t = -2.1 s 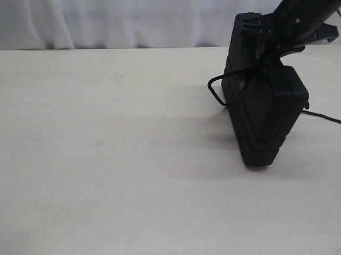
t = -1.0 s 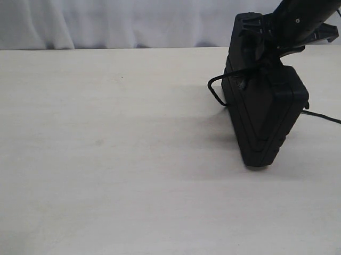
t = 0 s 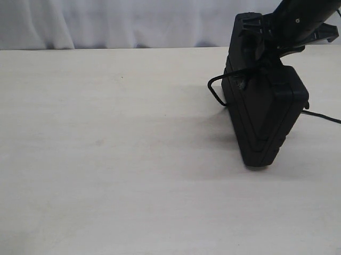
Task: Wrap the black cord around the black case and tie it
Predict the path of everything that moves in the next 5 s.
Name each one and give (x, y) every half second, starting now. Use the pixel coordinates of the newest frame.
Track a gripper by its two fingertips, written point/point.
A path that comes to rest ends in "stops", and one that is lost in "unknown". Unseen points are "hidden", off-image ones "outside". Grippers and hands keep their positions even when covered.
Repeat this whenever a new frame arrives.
black plastic case: (261, 96) (261, 96) (249, 97) (236, 104) (228, 119) (219, 134) (216, 140) stops
black cord: (256, 89) (256, 89) (248, 93) (241, 100) (237, 113) (233, 125) (232, 130) (232, 129) (232, 118) (234, 120) (234, 121)
robot's right gripper: (256, 57)/(269, 58) (256, 57)/(268, 58) (253, 57)/(265, 58) (205, 66)/(217, 66) (169, 121)/(177, 121) (154, 128)/(172, 127) (199, 121)/(220, 103) (225, 140)/(232, 120) (247, 97)/(248, 94) (253, 117)/(265, 90) (287, 120)/(312, 112)

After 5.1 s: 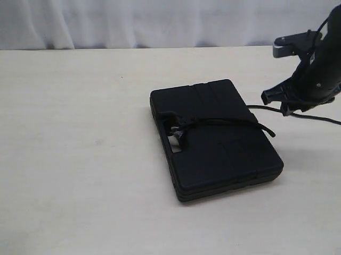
black cord: (234, 121) (234, 121) (234, 121) (234, 121) (234, 121) (234, 121) (234, 121) (234, 121) (235, 119) (235, 115) (231, 109)
robot's left gripper: outside outside outside outside outside (128, 93)/(132, 100) (205, 96)/(205, 122) (210, 106)/(210, 130) (210, 114)/(210, 118) (213, 109)/(213, 110) (190, 107)/(190, 107)
robot's right gripper: (283, 114)/(303, 110) (281, 84)/(284, 84) (265, 83)/(267, 83) (260, 84)/(262, 84) stops

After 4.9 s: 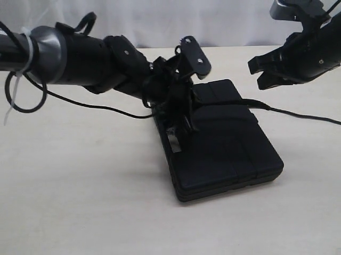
black cord: (233, 110) (224, 103) (224, 103) (224, 100) (224, 98) (222, 98) (221, 98) (223, 98) (222, 100) (221, 104) (218, 109)
robot's left gripper: (200, 105)/(200, 105) (179, 96)/(179, 97) (190, 89)/(190, 90) (183, 82)/(183, 82) (184, 85)/(184, 85) (184, 88)/(184, 88) (179, 82)/(180, 83) (181, 84)/(182, 84) (183, 90)/(183, 90) (187, 91)/(187, 92) (184, 101)/(184, 101)
robot's right gripper: (259, 85)/(261, 85) (240, 88)/(251, 88) (211, 89)/(225, 90) (192, 90)/(204, 87) (198, 83)/(211, 80) (205, 100)/(218, 99) (206, 92)/(215, 96) (209, 76)/(214, 82) (210, 77)/(215, 83) (213, 85)/(221, 90) (210, 81)/(211, 81)

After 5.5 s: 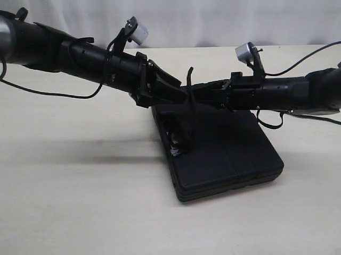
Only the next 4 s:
robot's left gripper: (181, 88)/(187, 100) (192, 96)/(202, 110) (189, 93)/(203, 104) (191, 98)/(206, 110) (195, 105)/(196, 106) (194, 99)/(201, 104) (193, 79)/(209, 87) (198, 93)/(202, 95) (207, 86)/(208, 87)
robot's right gripper: (190, 95)/(190, 95) (191, 94)/(192, 94) (190, 95)/(191, 95) (202, 89)/(216, 90) (210, 92)/(225, 93) (210, 96)/(225, 97) (218, 96)/(234, 96) (221, 95)/(237, 95) (221, 95)/(237, 95)

